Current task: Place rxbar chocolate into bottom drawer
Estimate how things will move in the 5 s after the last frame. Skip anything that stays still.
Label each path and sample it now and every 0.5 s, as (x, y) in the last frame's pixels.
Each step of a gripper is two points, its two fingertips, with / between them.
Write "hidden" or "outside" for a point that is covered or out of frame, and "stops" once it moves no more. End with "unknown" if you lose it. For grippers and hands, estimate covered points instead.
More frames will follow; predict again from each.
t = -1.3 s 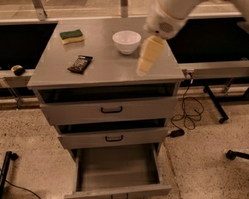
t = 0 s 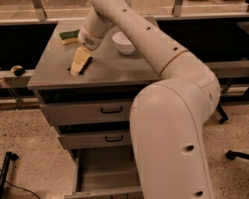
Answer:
black rxbar chocolate bar: (80, 65) (80, 65) (80, 66) (82, 68) (85, 69) (86, 68) (89, 65) (93, 61) (98, 57) (93, 57) (90, 60)
yellow-fingered robot gripper: (74, 74)/(80, 42) (67, 75)/(76, 48) (68, 73)/(75, 52) (69, 70)/(75, 55) (72, 66)/(76, 58) (74, 61)/(77, 57) (80, 54)/(82, 51) (88, 48)/(90, 44) (95, 43)/(96, 40) (84, 44)/(86, 41) (80, 45)/(83, 38)

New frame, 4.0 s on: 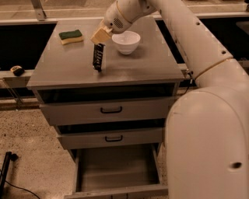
black rxbar chocolate bar: (98, 57) (93, 57) (90, 60) (89, 64) (88, 65) (88, 65) (88, 65) (88, 65) (88, 64) (87, 64) (84, 66)
yellow-fingered robot gripper: (95, 43)/(96, 40) (84, 44)/(86, 41) (80, 45)/(83, 38) (78, 48)/(83, 34) (76, 53)/(84, 26) (78, 62)/(87, 37) (81, 71)/(90, 47) (83, 75)/(92, 55) (85, 71)/(90, 57) (85, 69)/(88, 60) (84, 71)/(84, 61)

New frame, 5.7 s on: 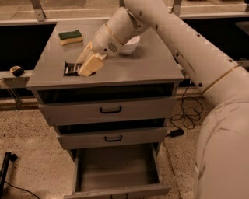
black rxbar chocolate bar: (80, 69) (110, 85) (125, 92) (125, 96) (131, 107) (137, 117) (138, 126) (140, 139) (140, 146) (140, 151) (139, 164)
yellow-fingered robot gripper: (82, 75)/(79, 63) (112, 90)/(108, 79) (126, 97)/(123, 87) (126, 101)/(122, 90) (131, 113)/(127, 101) (136, 124)/(133, 110) (136, 133)/(135, 119) (137, 146)/(137, 133) (138, 152)/(138, 139) (138, 158)/(137, 145) (139, 170)/(137, 159)

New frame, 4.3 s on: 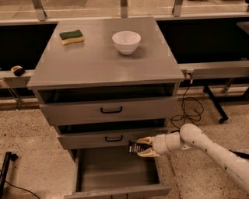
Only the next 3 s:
black rxbar chocolate bar: (140, 147) (139, 160) (139, 169) (136, 173) (131, 173) (132, 176) (132, 182)
yellow-fingered robot gripper: (138, 154)/(137, 141) (138, 166)/(137, 154) (138, 174)/(136, 163) (136, 178)/(134, 167) (130, 178)/(129, 166) (131, 181)/(129, 167) (133, 187)/(130, 164)

